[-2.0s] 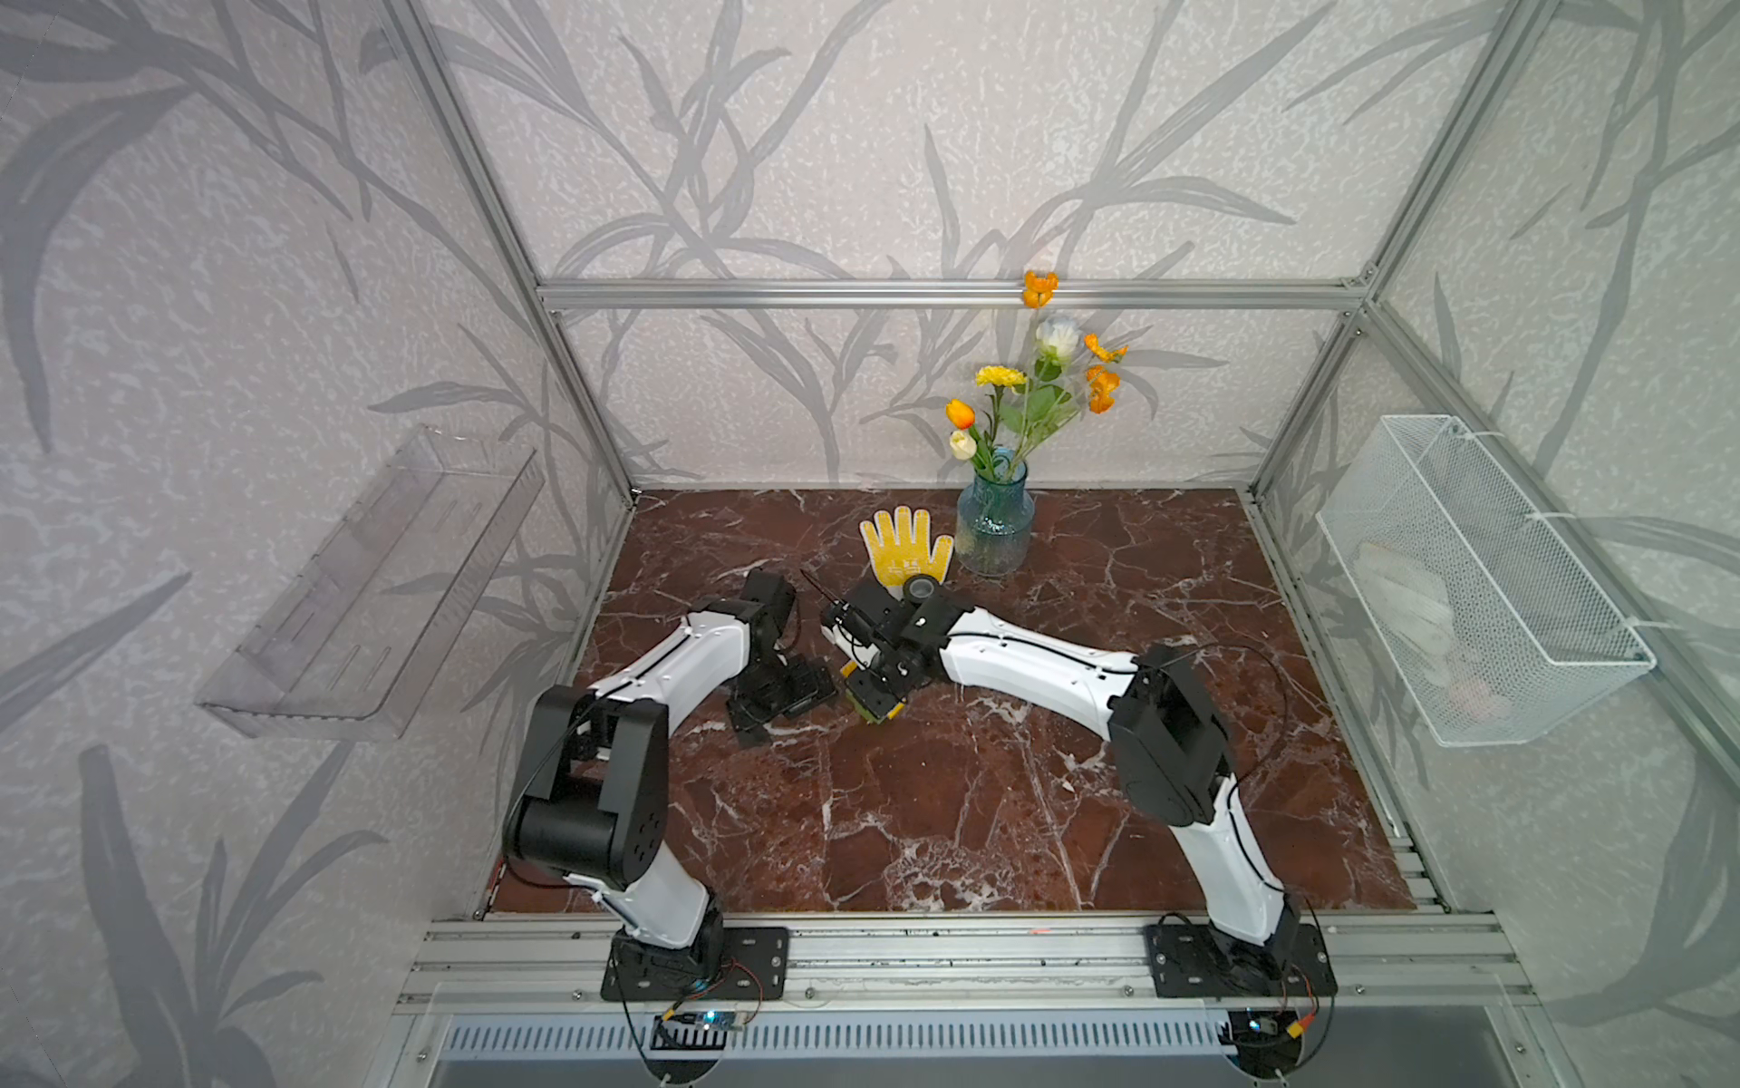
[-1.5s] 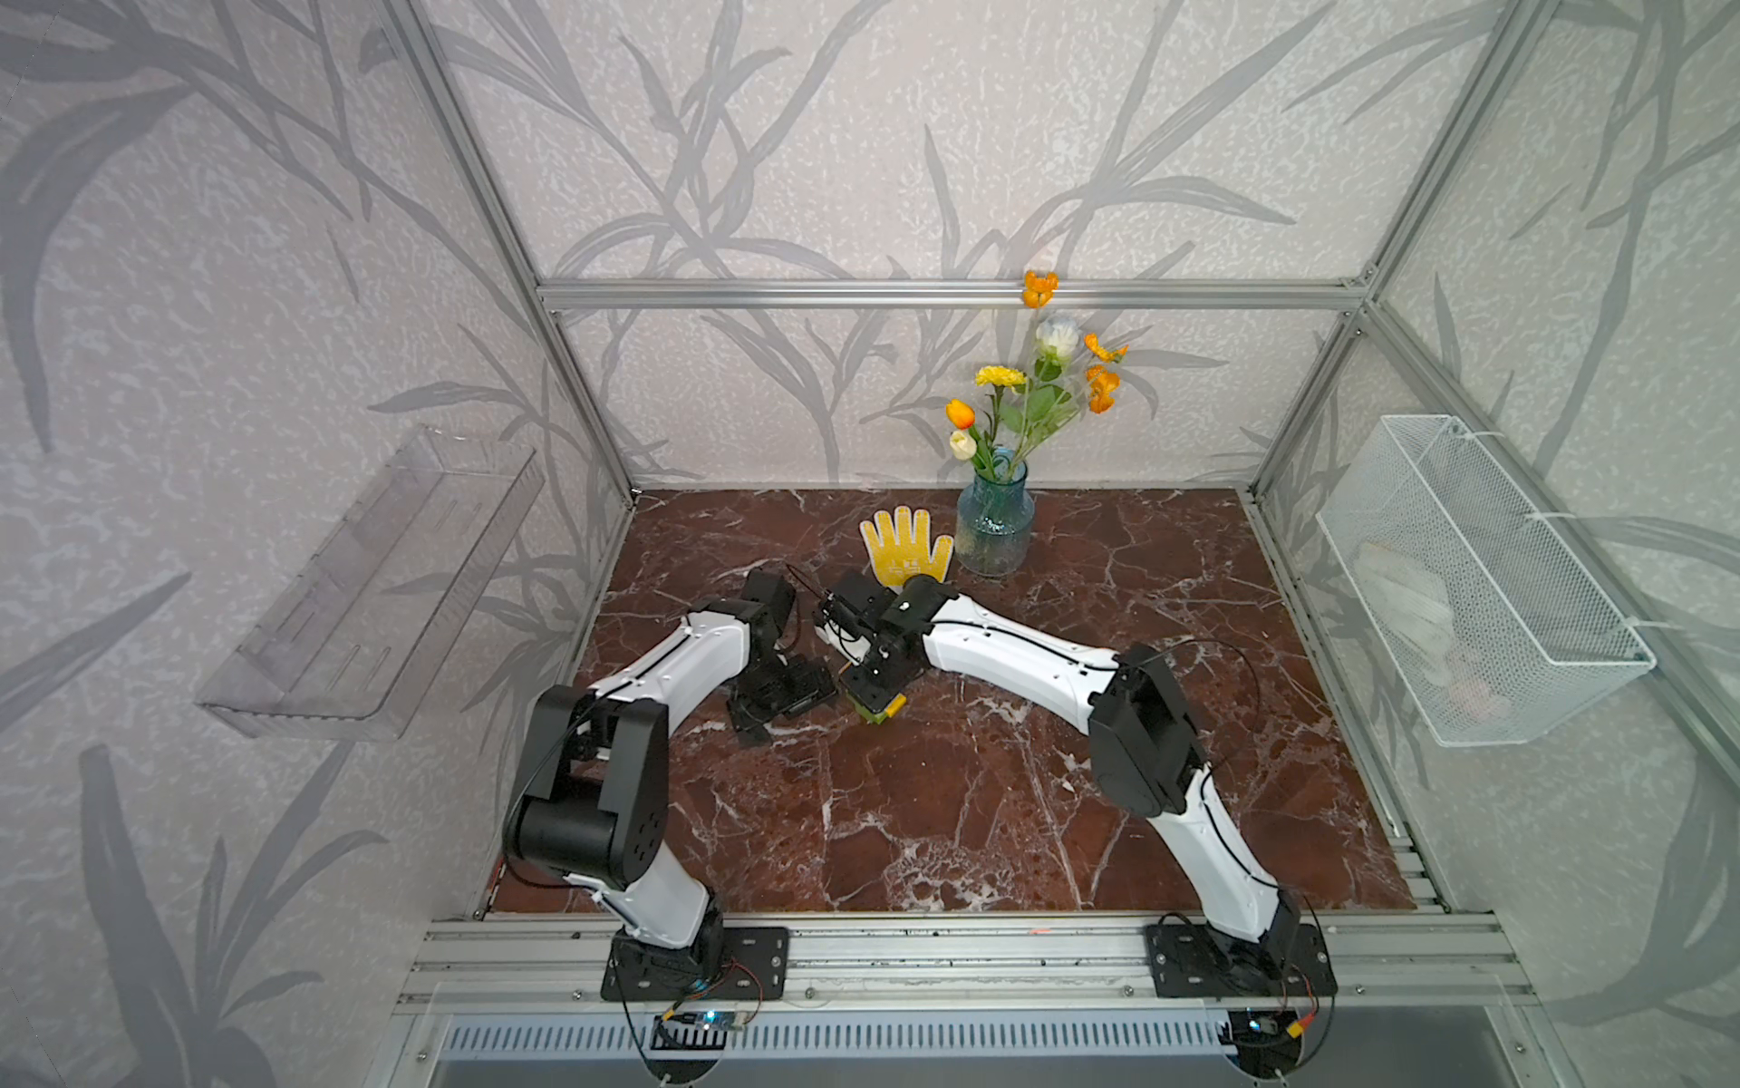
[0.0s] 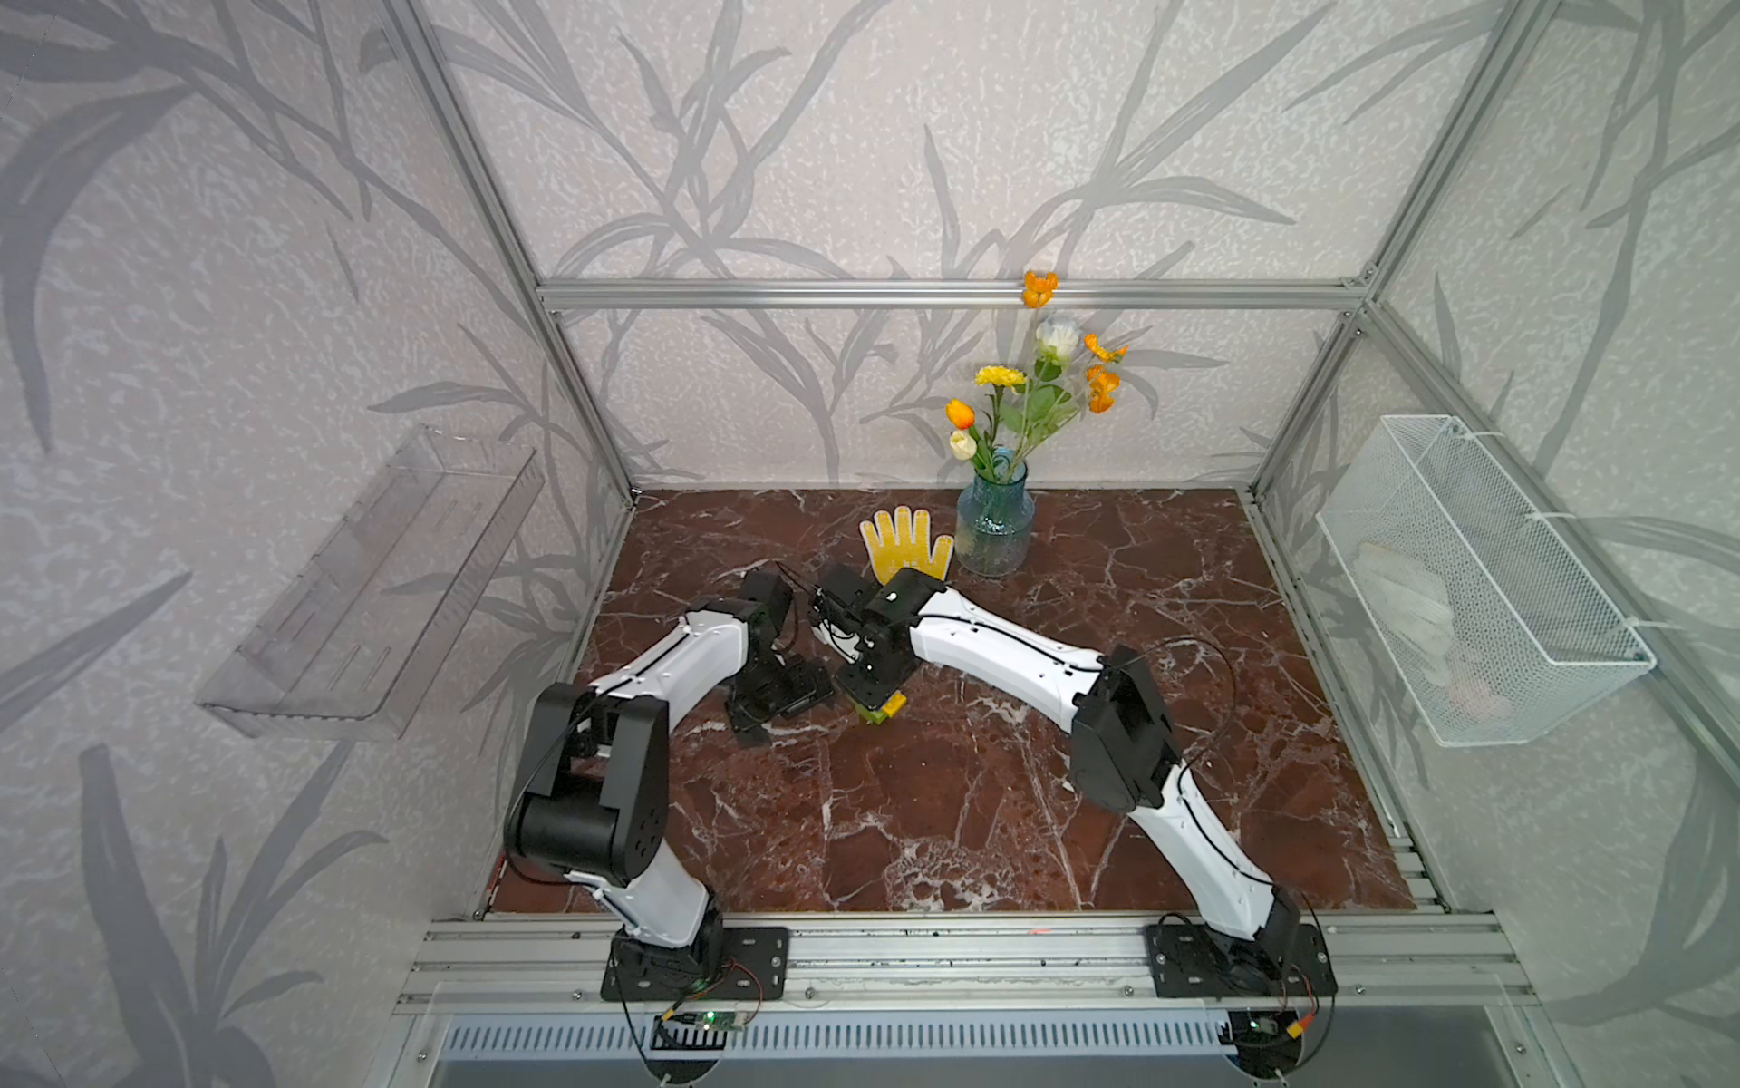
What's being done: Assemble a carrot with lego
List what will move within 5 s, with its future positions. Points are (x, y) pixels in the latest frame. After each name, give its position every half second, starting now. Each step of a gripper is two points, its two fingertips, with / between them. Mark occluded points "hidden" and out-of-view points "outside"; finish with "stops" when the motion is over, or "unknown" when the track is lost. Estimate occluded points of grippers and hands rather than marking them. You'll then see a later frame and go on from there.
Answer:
yellow lego piece: (881, 691) (881, 691) (881, 691) (881, 694) (877, 692) (874, 689) (874, 688) (875, 688) (874, 688) (876, 681) (912, 662)
robot's left gripper: (772, 740)/(829, 707) (773, 740)/(830, 707) (773, 740)/(830, 707) (772, 741)/(829, 708) (774, 740)/(830, 707) (774, 741)/(830, 708) (775, 743)/(830, 710) (770, 745)/(825, 711) (760, 758)/(813, 721) (770, 751)/(821, 713) (810, 705)/(862, 675)
robot's right gripper: (867, 700)/(883, 684) (867, 700)/(883, 684) (865, 697)/(881, 682) (868, 700)/(885, 685) (865, 701)/(882, 687) (858, 694)/(875, 679) (861, 696)/(877, 680) (862, 697)/(878, 681) (861, 694)/(877, 678) (859, 691)/(875, 675) (897, 657)/(915, 643)

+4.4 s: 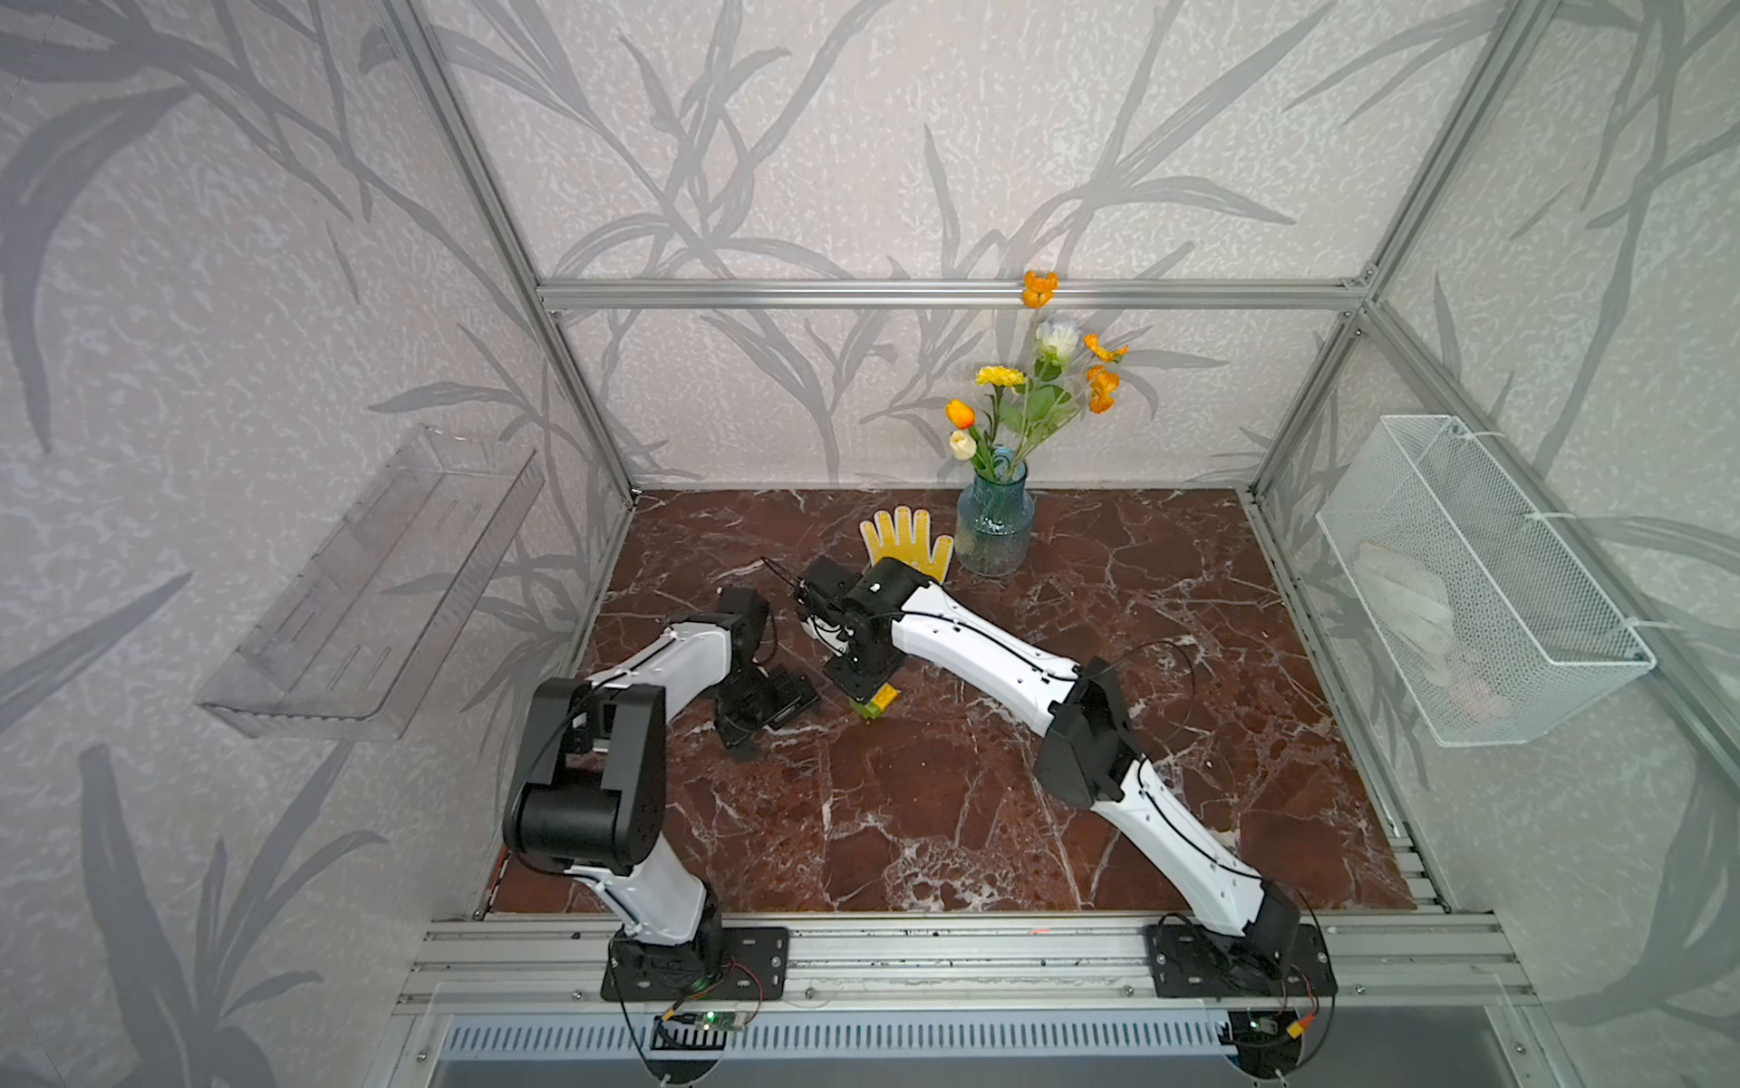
green and black lego piece: (873, 694) (873, 694) (873, 694) (873, 694) (877, 707) (882, 722) (886, 737) (889, 753) stops
yellow lego piece: (870, 685) (901, 662) (966, 669) (981, 679) (981, 684) (980, 689) (979, 694) (958, 705) (928, 730) (909, 746) (902, 749)
robot's left gripper: (767, 754)/(818, 716) (800, 719)/(853, 688) (815, 666)/(865, 637) (852, 661)/(854, 660) (874, 671)/(875, 671) (886, 690)/(887, 690) (879, 715)/(880, 714) (870, 737)/(873, 735) (785, 727)/(841, 696) stops
robot's right gripper: (856, 692)/(872, 676) (884, 662)/(902, 647) (955, 668)/(974, 656) (966, 677)/(986, 666) (966, 678)/(985, 667) (963, 681)/(983, 671) (963, 693)/(982, 682) (946, 711)/(964, 698) (903, 732)/(922, 718) (885, 748)/(905, 733) (883, 755)/(902, 739)

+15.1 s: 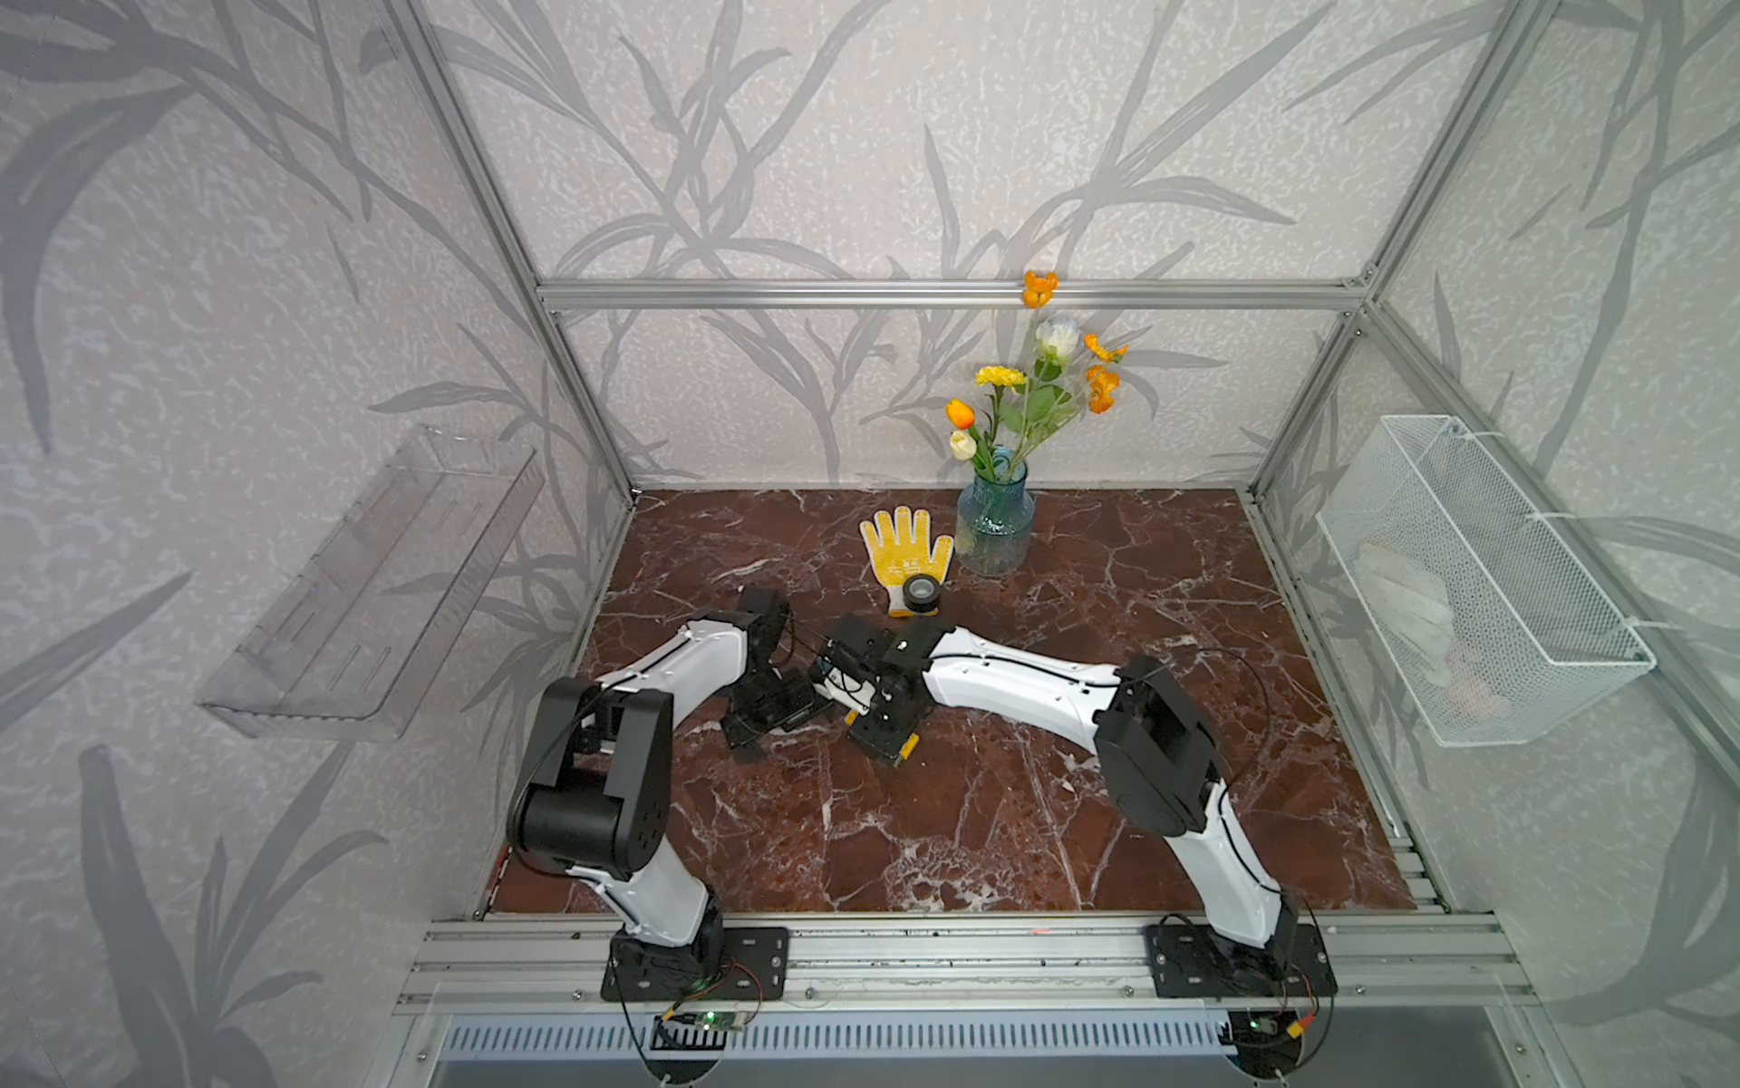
green and black lego piece: (884, 740) (884, 740) (884, 740) (886, 740) (902, 731) stops
yellow lego piece: (884, 734) (886, 729) (886, 729) (888, 727) (911, 713) (927, 699) (929, 692) (927, 694) stops
robot's left gripper: (768, 757)/(828, 720) (758, 752)/(818, 714) (756, 752)/(816, 714) (756, 751)/(817, 713) (759, 747)/(818, 709) (761, 744)/(820, 706) (766, 742)/(823, 703) (770, 742)/(827, 702) (772, 743)/(828, 703) (774, 744)/(831, 704) (764, 664)/(823, 634)
robot's right gripper: (870, 754)/(894, 719) (870, 743)/(887, 716) (873, 745)/(889, 718) (877, 740)/(889, 721) (897, 723)/(912, 712) (915, 697)/(930, 696) (914, 689)/(927, 692) (910, 691)/(923, 694) (910, 695)/(926, 700) (914, 694)/(936, 700) (961, 637)/(1002, 636)

